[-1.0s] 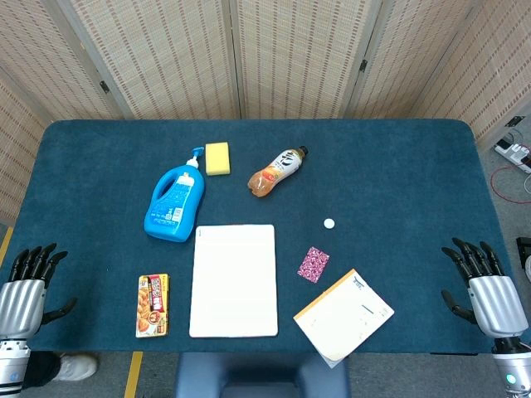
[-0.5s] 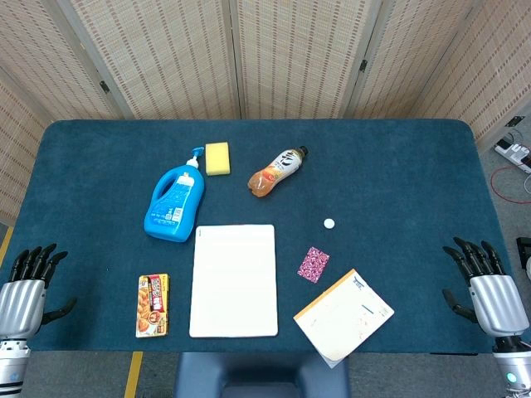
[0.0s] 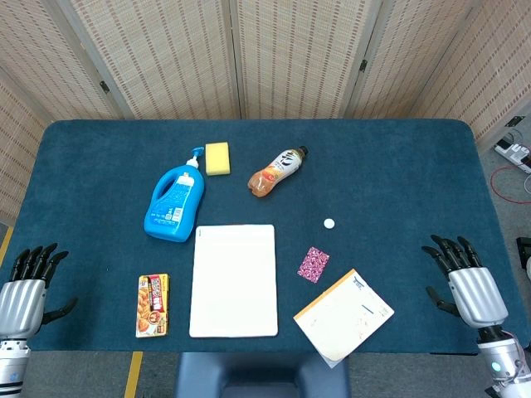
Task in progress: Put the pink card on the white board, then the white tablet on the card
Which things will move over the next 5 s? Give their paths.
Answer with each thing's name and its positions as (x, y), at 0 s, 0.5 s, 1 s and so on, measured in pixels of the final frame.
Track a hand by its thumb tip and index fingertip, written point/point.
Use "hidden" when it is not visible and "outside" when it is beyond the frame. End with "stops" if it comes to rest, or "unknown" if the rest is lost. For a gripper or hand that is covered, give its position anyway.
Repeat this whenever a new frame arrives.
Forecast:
pink patterned card: (314, 265) (314, 265) (314, 265) (314, 265) (314, 265) (313, 265) (315, 266) (309, 262) (265, 268) (244, 270) (244, 270)
left robot hand: (77, 298)/(68, 252) (74, 301)/(63, 255) (68, 304)/(57, 258) (66, 305)/(55, 258) (65, 305)/(55, 259) (66, 306)/(55, 259) (66, 306)/(55, 260) (65, 305)/(55, 260) (64, 306)/(53, 260) (62, 308)/(51, 262) (67, 306)/(56, 260)
right robot hand: (427, 288)/(422, 247) (371, 277)/(354, 244) (331, 274)/(310, 246) (327, 273)/(304, 247) (325, 273)/(302, 248) (324, 273)/(303, 249) (326, 274)/(306, 250) (320, 269)/(300, 246) (275, 274)/(254, 252) (254, 276)/(231, 250) (315, 239)/(295, 213)

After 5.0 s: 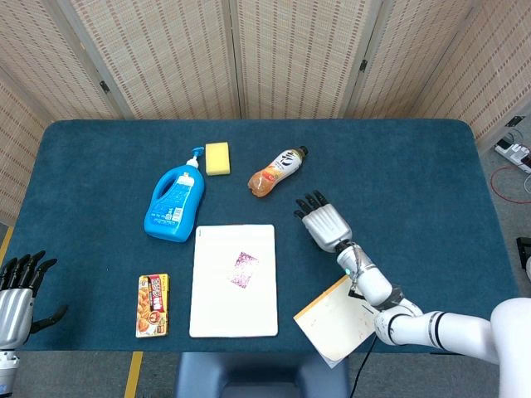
small round white tablet: hidden (329, 223) (329, 223) (329, 223) (329, 223) (322, 227) (287, 249) hidden hidden hidden (243, 270)
right robot hand: (315, 239)/(295, 213) (335, 230)/(324, 206) (334, 230)/(324, 210) (332, 229)/(322, 210) (331, 228)/(322, 211) (325, 232)/(314, 216) (290, 254)/(276, 237) (258, 268)/(243, 252) (244, 273)/(229, 256) (250, 272)/(232, 251) (280, 257)/(261, 229)

